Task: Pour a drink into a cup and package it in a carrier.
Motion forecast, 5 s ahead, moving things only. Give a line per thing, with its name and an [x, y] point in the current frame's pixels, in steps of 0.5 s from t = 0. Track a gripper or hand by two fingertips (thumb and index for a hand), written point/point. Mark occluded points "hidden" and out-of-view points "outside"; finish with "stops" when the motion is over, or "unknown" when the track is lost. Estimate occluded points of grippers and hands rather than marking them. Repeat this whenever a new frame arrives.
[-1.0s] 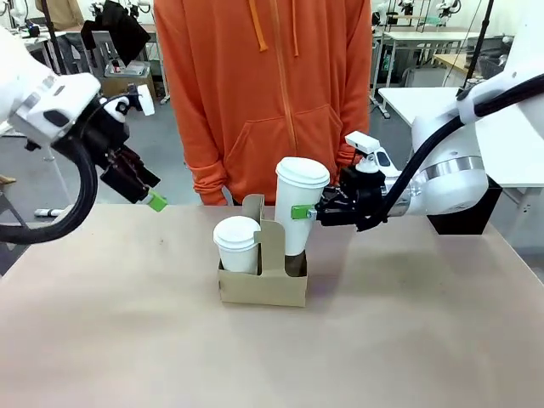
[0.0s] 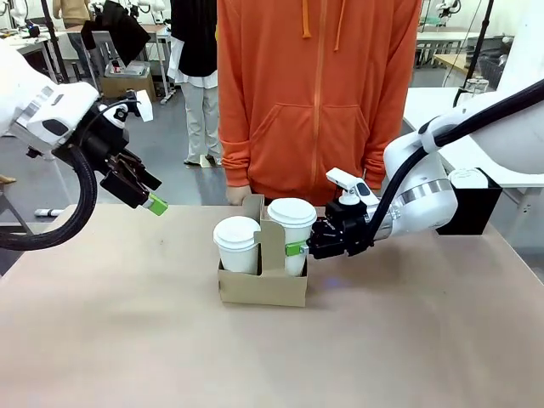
white lidded paper cup: [291, 241] [292, 252] [294, 254] [294, 254] [294, 254] [294, 254] [294, 254] [294, 254] [294, 254] [294, 241] [294, 220]
white lidded paper cup: [240, 255] [240, 255] [243, 254] [243, 254] [243, 254] [243, 254] [243, 254] [243, 254] [243, 254] [246, 243] [251, 225]
brown cardboard cup carrier: [263, 263] [263, 262] [266, 261] [267, 261] [267, 261] [267, 261] [267, 261] [267, 261] [267, 261] [269, 250] [271, 231]
hand on the left: [249, 207]/[241, 213] [252, 206]/[244, 213] [250, 206]/[243, 213] [248, 205]/[241, 213] [248, 206]/[241, 213] [248, 206]/[241, 213] [248, 206]/[241, 213] [250, 197]/[245, 203] [261, 185]/[250, 195] [272, 176]/[258, 187] [279, 167]/[267, 176]
hand on the right: [364, 207]/[369, 213] [362, 205]/[367, 212] [360, 205]/[365, 212] outside [356, 205]/[362, 212] [357, 204]/[363, 211] [357, 204]/[363, 211] [356, 205]/[362, 211] [355, 204]/[360, 210] [352, 199]/[355, 204] [348, 191]/[348, 196]
robot's right gripper: [276, 233]/[288, 250] [277, 246]/[289, 264] [279, 246]/[293, 267] [289, 234]/[305, 259] [340, 214]/[351, 237] [436, 217]/[434, 229] [458, 228]/[449, 237] stops

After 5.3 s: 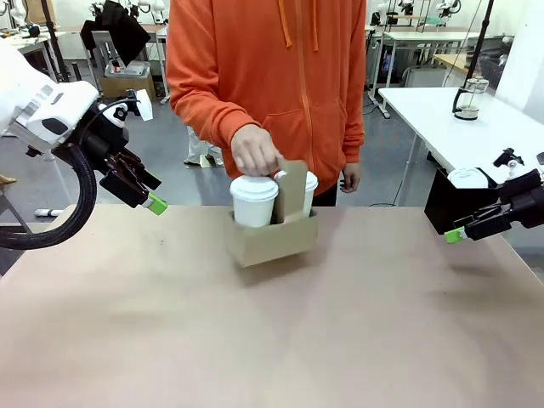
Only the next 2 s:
white lidded paper cup: [294, 207] hidden hidden hidden [480, 104]
white lidded paper cup: [254, 214] [351, 167] [410, 139] hidden hidden
brown cardboard cup carrier: [273, 220] [354, 173] [415, 139] [448, 125] [481, 111]
hand on the left: [283, 161]/[272, 169] [370, 121]/[359, 131] [438, 92]/[428, 102] [477, 79]/[473, 89] [516, 66]/[517, 75]
hand on the right: [345, 186]/[344, 192] [351, 171]/[350, 177] [355, 161]/[353, 167] outside outside

